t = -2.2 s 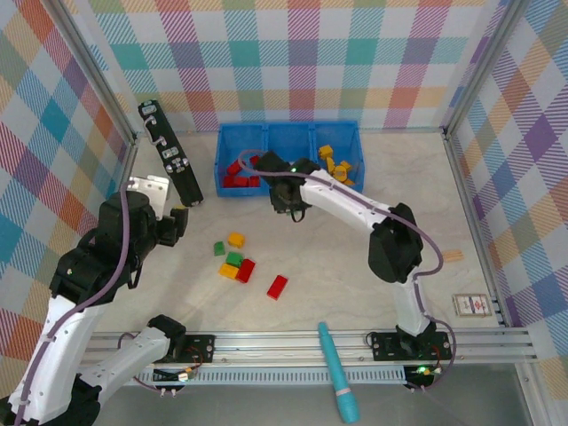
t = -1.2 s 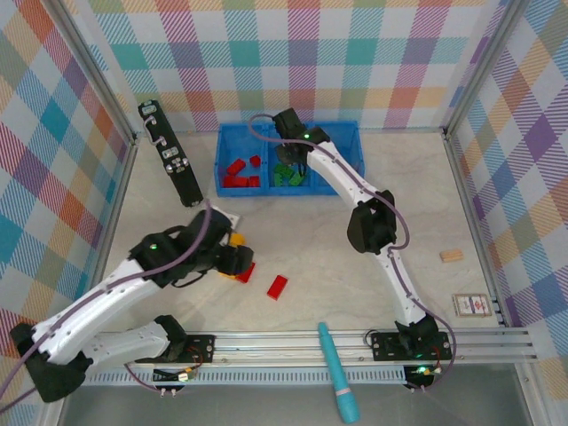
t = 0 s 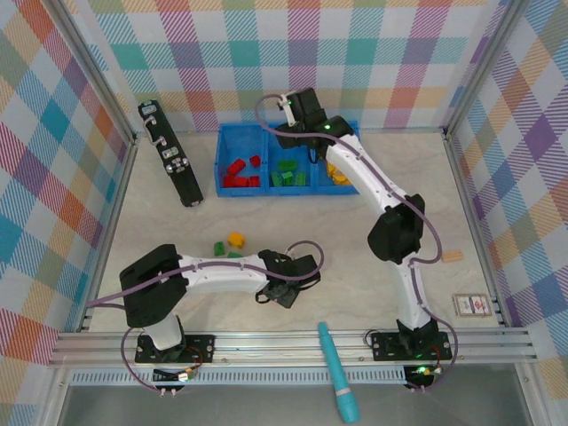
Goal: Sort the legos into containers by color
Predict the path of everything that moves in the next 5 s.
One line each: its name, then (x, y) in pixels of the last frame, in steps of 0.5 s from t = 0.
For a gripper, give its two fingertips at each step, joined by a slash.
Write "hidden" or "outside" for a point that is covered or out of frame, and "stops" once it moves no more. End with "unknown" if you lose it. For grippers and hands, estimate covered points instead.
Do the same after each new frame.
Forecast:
robot's left gripper: (271, 284)/(287, 294) (275, 289)/(284, 294) (273, 248)/(281, 252) (255, 171)/(263, 173) (239, 162)/(248, 163) (236, 166)/(248, 167) (225, 161)/(241, 164) (232, 220)/(249, 226) (239, 253)/(258, 258) (241, 262)/(259, 267) (240, 267)/(258, 271)
robot's right gripper: (285, 133)/(303, 125) (295, 146)/(313, 137) (335, 153)/(357, 147) (324, 217)/(343, 217) (318, 231)/(337, 231) (316, 239)/(336, 239) (314, 236)/(335, 235) (299, 217)/(325, 213) (296, 219)/(328, 213) (299, 222)/(331, 217) (302, 226)/(335, 222)

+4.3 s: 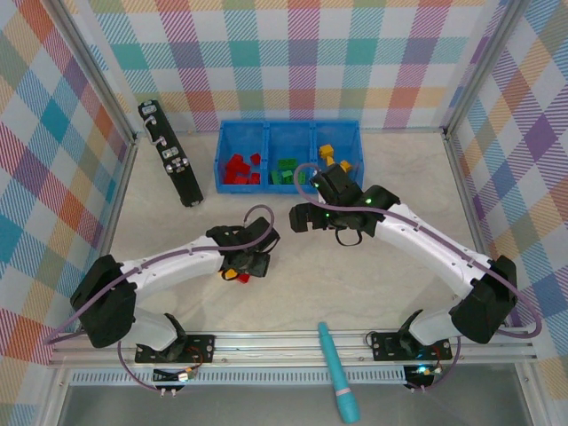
thick red lego brick: (245, 271) (247, 272) (249, 274) hidden hidden hidden hidden (248, 170) stops
robot's left gripper: (242, 260)/(260, 265) (240, 265)/(258, 269) (244, 271)/(255, 274) (247, 267)/(256, 269) (241, 182)/(250, 182) (241, 165)/(250, 166) (236, 163)/(252, 164) (197, 119)/(224, 120) (139, 156)/(178, 161) (128, 184)/(168, 191) (130, 187)/(170, 195)
robot's right gripper: (297, 220)/(329, 215) (302, 226)/(334, 221) (302, 226)/(335, 222) (304, 226)/(337, 221) (305, 245)/(334, 233) (288, 278)/(305, 253) (267, 282)/(281, 256) (245, 277)/(256, 254) (235, 277)/(244, 256) (231, 271)/(239, 252) (231, 263)/(237, 248)

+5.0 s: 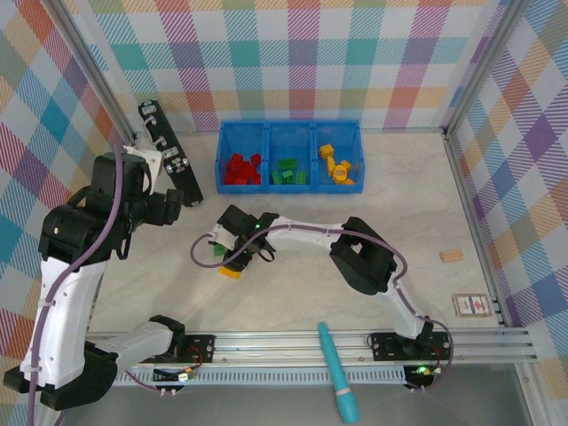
robot's left gripper: (130, 187)/(170, 195) (132, 189)/(171, 197) (144, 208)/(181, 214) (171, 229)/(202, 229) (191, 242)/(218, 238) (200, 247)/(223, 242) (205, 254)/(226, 249) (210, 254)/(223, 252) (213, 246)/(220, 245) (228, 163)/(236, 162) (262, 147)/(269, 146)
robot's right gripper: (231, 263)/(237, 248) (232, 259)/(235, 251) (245, 252)/(248, 245) (269, 197)/(274, 191) (283, 158)/(289, 153) (286, 147)/(292, 141) (283, 147)/(291, 138) (283, 146)/(292, 136) (293, 165)/(303, 154) (272, 241)/(282, 227) (257, 275)/(266, 256)

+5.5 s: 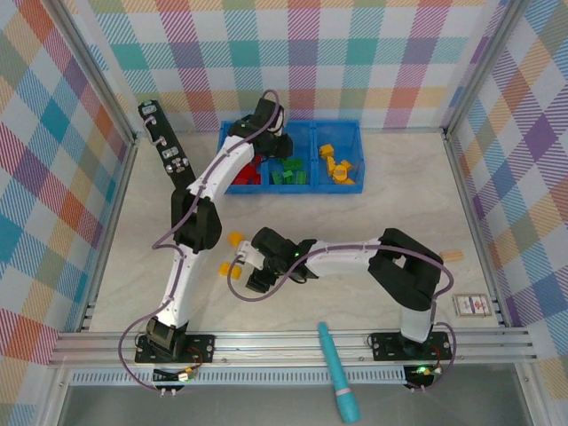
yellow rectangular lego brick: (230, 271) (230, 271) (229, 272) (228, 273) (244, 263) (311, 178) (334, 161) hidden hidden hidden (339, 174)
robot's left gripper: (281, 150)/(288, 150) (279, 153)/(293, 153) (261, 120)/(277, 120) (221, 140)/(240, 141) (192, 178)/(211, 179) (187, 194)/(208, 195) (184, 200)/(205, 200) (177, 197)/(201, 197) (160, 192)/(189, 193) (156, 196)/(186, 198) (153, 197)/(184, 199)
robot's right gripper: (250, 281)/(258, 259) (237, 276)/(246, 253) (226, 283)/(233, 259) (228, 279)/(231, 267) (244, 264)/(247, 256) (309, 185)/(316, 180) (334, 166)/(341, 163) (328, 163)/(342, 156) (258, 198)/(269, 180) (232, 238)/(242, 219) (231, 249)/(241, 230)

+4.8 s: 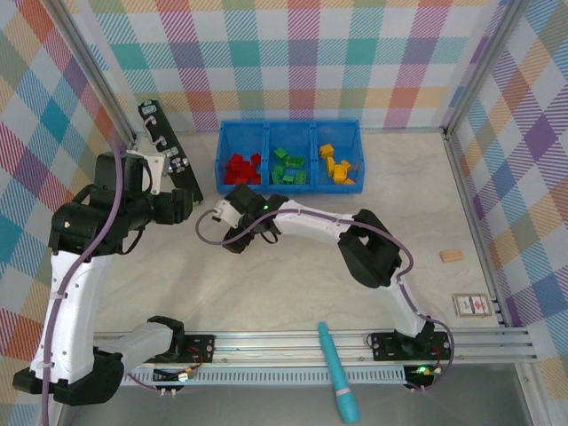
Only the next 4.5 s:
yellow rounded lego brick: hidden hidden (235, 241) (280, 191) (323, 162) (329, 160) (326, 162) stops
robot's left gripper: (154, 197)/(184, 199) (153, 198)/(183, 200) (153, 198)/(183, 200) (156, 195)/(187, 197) (170, 186)/(203, 185) (178, 194)/(211, 189) (155, 211)/(189, 203) (168, 217)/(198, 210) (173, 212)/(203, 207) (174, 212)/(203, 207)
robot's right gripper: (229, 244)/(239, 225) (230, 250)/(239, 233) (232, 247)/(235, 240) (270, 214)/(275, 208) (327, 166)/(334, 162) (327, 160)/(335, 156) (324, 154)/(340, 146) (327, 145)/(355, 131) (362, 188)/(394, 180) (373, 217)/(403, 215)

